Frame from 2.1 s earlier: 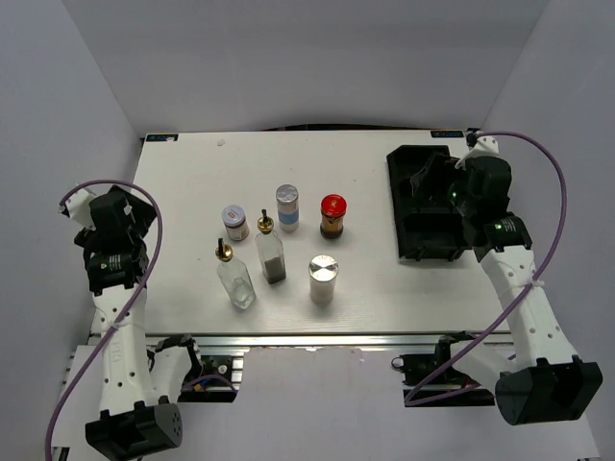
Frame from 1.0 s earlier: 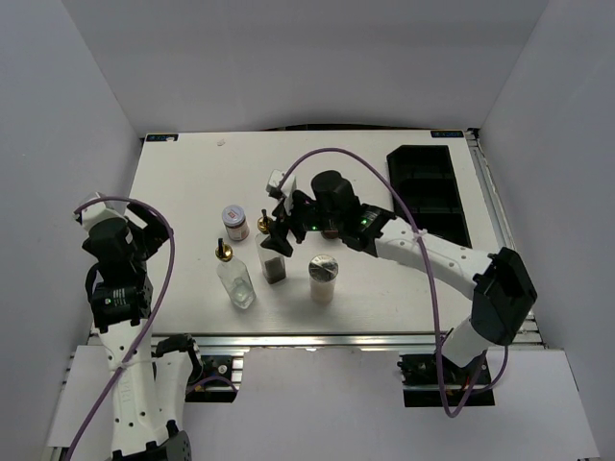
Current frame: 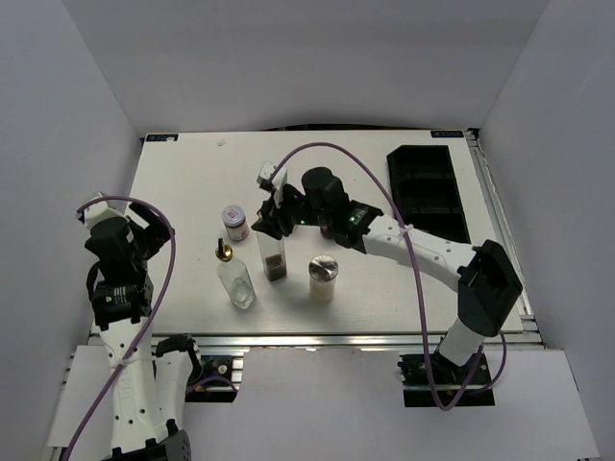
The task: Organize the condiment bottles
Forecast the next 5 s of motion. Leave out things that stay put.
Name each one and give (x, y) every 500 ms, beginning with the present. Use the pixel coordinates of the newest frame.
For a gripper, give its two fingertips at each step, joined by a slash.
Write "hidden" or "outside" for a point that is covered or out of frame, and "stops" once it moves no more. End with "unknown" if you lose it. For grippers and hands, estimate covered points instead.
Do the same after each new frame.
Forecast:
glass pourer bottle with dark contents: (271, 248) (306, 161) (359, 118) (403, 125) (439, 132) (441, 136) (441, 139) stops
robot's left gripper: (132, 242)/(161, 219) (127, 242)/(155, 218) (125, 236)/(151, 212) (118, 231)/(145, 206) (120, 232)/(146, 207) (117, 233)/(143, 207) (117, 232)/(143, 207) (119, 232)/(145, 207) (116, 227)/(142, 202) (118, 228)/(143, 202) (145, 225)/(171, 204)
robot's right gripper: (251, 225)/(256, 214) (275, 106)/(285, 95) (398, 63)/(412, 59) (440, 85)/(452, 81) (440, 90)/(450, 85) (435, 109)/(444, 103) (438, 113)/(446, 107) (431, 122)/(448, 108) (438, 109)/(461, 92) (399, 111)/(422, 84) (278, 228)/(281, 194)

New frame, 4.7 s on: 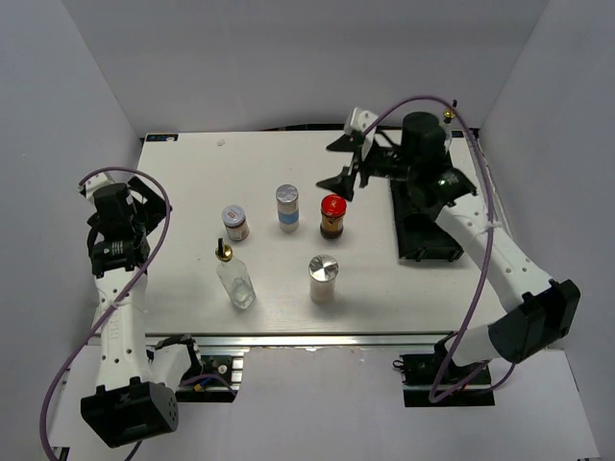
clear glass pourer bottle: (234, 278) (234, 278) (234, 278) (235, 279) (236, 221) (327, 146) (382, 129) (401, 131) (408, 133) (411, 135) (410, 141)
robot's left gripper: (134, 225)/(160, 202) (151, 226)/(177, 206) (154, 228)/(180, 208) (153, 228)/(179, 209) (146, 231)/(172, 211) (141, 232)/(168, 211) (140, 233)/(167, 211) stops
robot's right gripper: (316, 182)/(325, 148) (245, 265)/(244, 231) (221, 272)/(224, 245) (212, 267)/(212, 254) (219, 196)/(222, 184) (319, 97)/(330, 88) (379, 91)/(392, 86) (392, 103)/(404, 99) (398, 110)/(410, 105) (403, 107)/(415, 102) (401, 119)/(412, 114)

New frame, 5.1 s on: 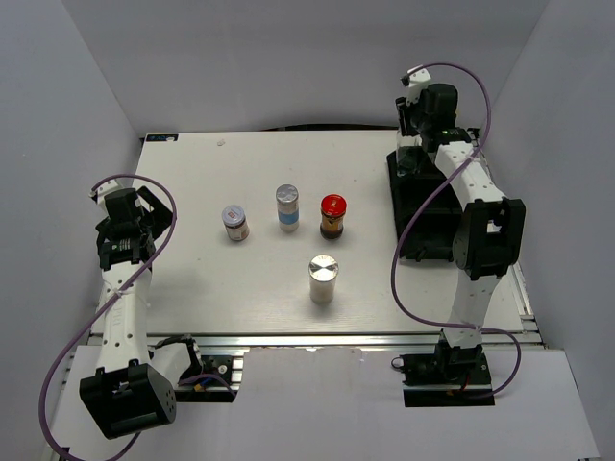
white shaker with shiny steel lid: (323, 279) (323, 279) (323, 279) (323, 279) (323, 279) (323, 279) (328, 278) (379, 222) (429, 186) (447, 183) (445, 184)
robot's left gripper: (138, 236)/(164, 214) (137, 236)/(164, 214) (137, 237)/(163, 215) (164, 208)/(191, 189) (212, 187)/(241, 176) (227, 182)/(256, 176) (232, 185)/(261, 180) (234, 182)/(263, 178) (246, 187)/(273, 184) (265, 192)/(292, 194) (271, 195)/(298, 198)
robot's right gripper: (401, 119)/(412, 115) (403, 112)/(425, 105) (410, 99)/(440, 91) (410, 74)/(445, 62) (318, 156)/(339, 134) (299, 265)/(319, 242) (314, 282)/(333, 265) (349, 236)/(375, 227) (427, 171)/(455, 175) (436, 174)/(462, 180) (435, 179)/(459, 184)

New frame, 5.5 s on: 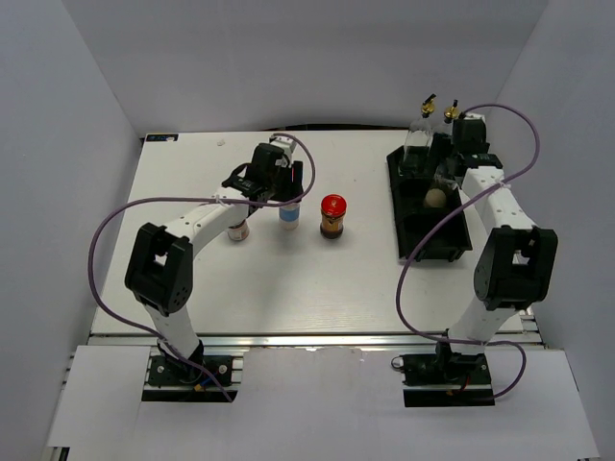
shaker with blue label: (288, 206) (290, 189) (304, 190) (310, 196) (310, 198) (369, 169) (400, 169) (415, 174) (416, 183) (419, 190) (422, 192)
robot's left gripper: (281, 190)/(301, 193) (279, 174)/(301, 176) (296, 168)/(318, 173) (301, 174)/(323, 179) (292, 168)/(322, 173) (264, 147)/(298, 147) (240, 173)/(270, 169) (240, 181)/(269, 176) (239, 185)/(269, 180) (237, 191)/(267, 186) (231, 194)/(261, 186)
robot's right gripper: (433, 168)/(464, 174) (399, 161)/(428, 148) (324, 200)/(333, 172) (304, 207)/(310, 179) (295, 199)/(301, 182) (353, 164)/(369, 155) (397, 159)/(416, 156) (408, 164)/(428, 163) (408, 171)/(430, 171) (409, 168)/(438, 168) (420, 143)/(452, 144)

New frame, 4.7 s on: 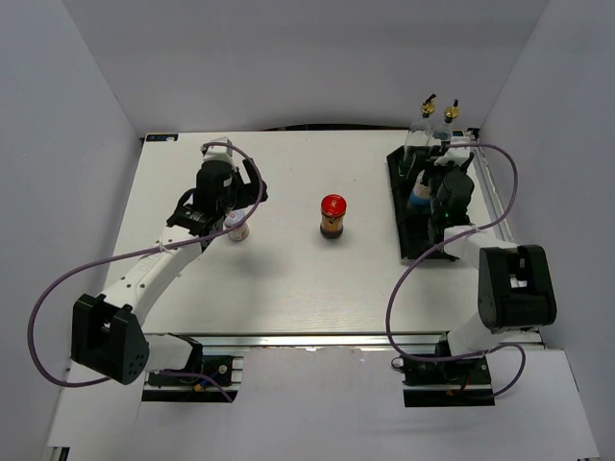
sauce jar with red lid: (332, 216) (332, 216) (332, 216) (334, 217) (340, 222) (406, 205) (448, 221) (455, 224) stops
robot's left gripper: (235, 191)/(264, 185) (226, 198)/(255, 188) (210, 203)/(240, 191) (208, 203)/(238, 191) (207, 203)/(238, 190) (208, 203)/(238, 191) (208, 206)/(237, 195) (209, 205)/(238, 194) (211, 205)/(240, 196) (220, 215)/(248, 208) (225, 218)/(246, 213)
robot's right gripper: (417, 153)/(448, 155) (402, 144)/(433, 140) (324, 188)/(351, 177) (318, 211)/(343, 201) (327, 215)/(349, 208) (393, 197)/(420, 198) (444, 210)/(470, 218) (450, 214)/(474, 224) (453, 193)/(483, 207) (463, 176)/(495, 190) (436, 182)/(468, 189)

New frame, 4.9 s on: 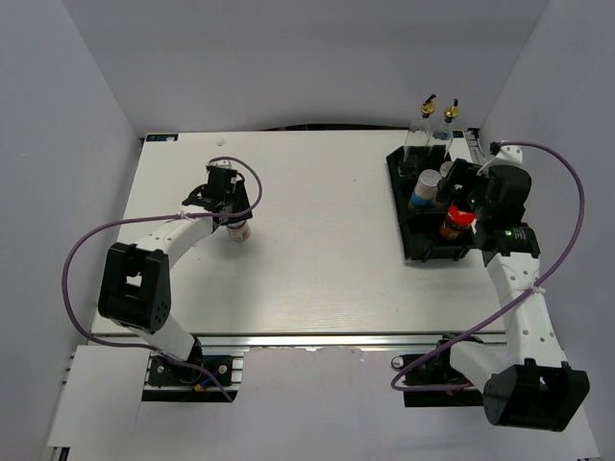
small jar with white lid: (236, 224) (264, 215) (285, 222) (282, 225) (288, 226) (324, 227) (384, 215) (417, 219) (426, 219) stops
robot's left gripper: (225, 218)/(246, 213) (252, 209)/(273, 206) (272, 213)/(293, 212) (267, 218)/(289, 217) (264, 219)/(287, 218) (265, 189)/(295, 186) (260, 197)/(288, 192) (239, 207)/(266, 200) stops
robot's right gripper: (439, 182)/(471, 189) (338, 233)/(354, 211) (293, 245)/(304, 219) (274, 239)/(284, 213) (267, 237)/(275, 217) (306, 243)/(320, 226) (396, 213)/(420, 211) (419, 219)/(442, 221) (415, 216)/(438, 217) (414, 219)/(437, 221) (415, 221)/(438, 223)

